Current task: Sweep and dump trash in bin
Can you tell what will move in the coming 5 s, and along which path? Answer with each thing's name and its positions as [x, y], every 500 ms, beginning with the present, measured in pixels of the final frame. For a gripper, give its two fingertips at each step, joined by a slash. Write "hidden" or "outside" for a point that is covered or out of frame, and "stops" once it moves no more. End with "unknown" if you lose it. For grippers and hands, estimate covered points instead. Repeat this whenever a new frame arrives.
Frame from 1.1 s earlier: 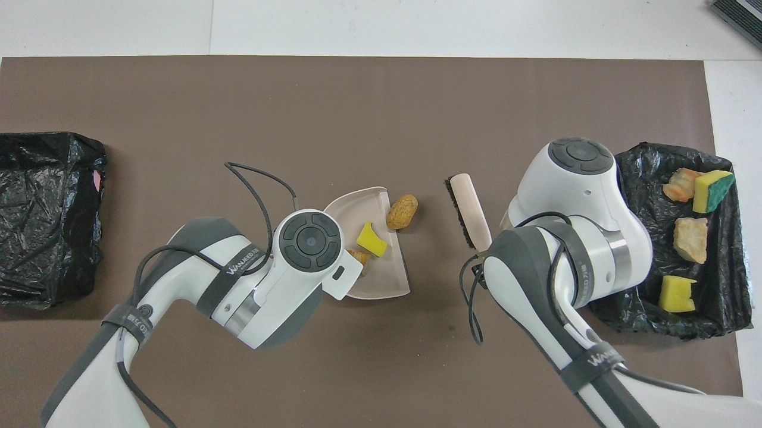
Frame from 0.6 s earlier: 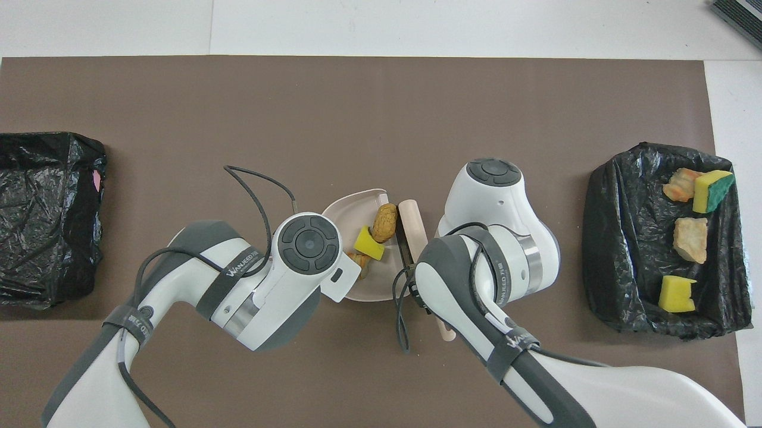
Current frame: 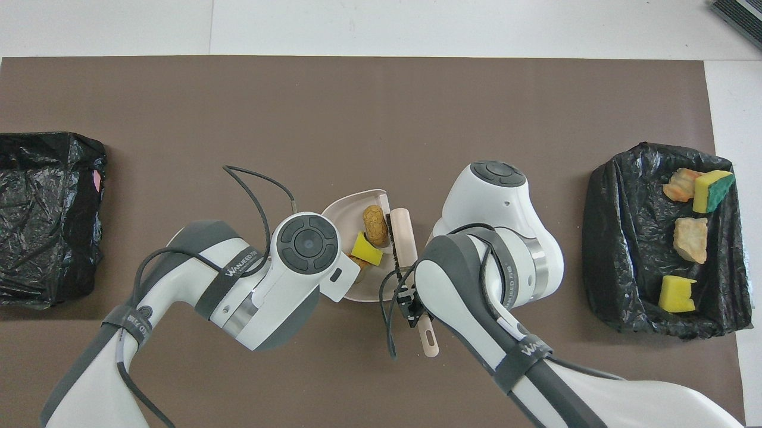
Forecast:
pale pink dustpan: [352, 251] [318, 239] [233, 210] [85, 193] [5, 194] [2, 210] hidden hidden hidden [77, 153] [213, 151]
beige hand brush: [412, 279] [456, 316] [396, 353] [382, 354] stops
brown nugget: [375, 224] [344, 213] [268, 183] [108, 162] [9, 168] [12, 187] [36, 188] [52, 180] [52, 180] hidden hidden
yellow sponge piece: [366, 250] [335, 238] [257, 212] [106, 193] [9, 200] [9, 215] [14, 222] [12, 222] [12, 222] [12, 222] hidden
orange striped bread piece: [351, 264] [318, 256] [238, 229] [91, 217] [6, 219] [4, 246] [10, 250] [15, 254] stops
robot's left gripper: [296, 263]/[294, 248] [261, 247]/[260, 232] [174, 223]/[172, 207] outside outside outside outside outside outside outside [192, 195]/[180, 183]
robot's right gripper: [439, 318]/[427, 319] [466, 380]/[451, 380] [404, 407]/[390, 407] [388, 404]/[375, 404] [391, 402]/[378, 402] [393, 399]/[376, 400] [400, 375]/[358, 378] [465, 264]/[416, 263] [540, 216]/[483, 212] [679, 203]/[612, 198] [752, 219]/[680, 212]

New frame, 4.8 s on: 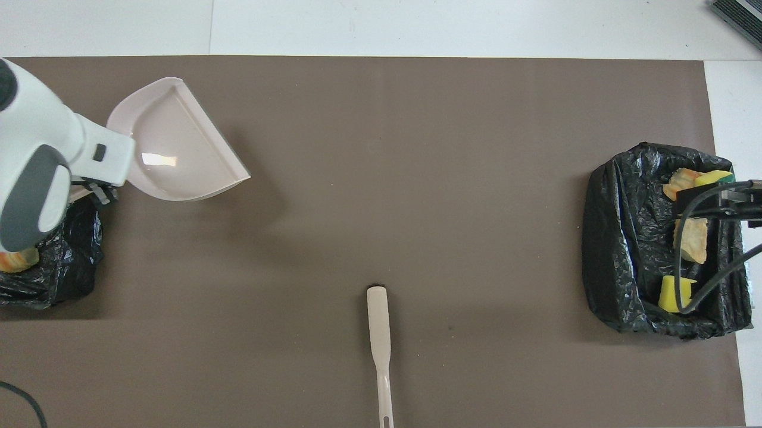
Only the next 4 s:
pale pink dustpan: [162, 150] [282, 153] [344, 163] [365, 167] [374, 169] stops
robot's left gripper: [108, 186]/[98, 171] [257, 199]/[244, 191] [337, 205]/[322, 202] [373, 204]/[359, 204] [384, 204]/[368, 205] [382, 188]/[337, 192] [260, 187]/[209, 191] [148, 223]/[83, 223] [69, 210]/outside

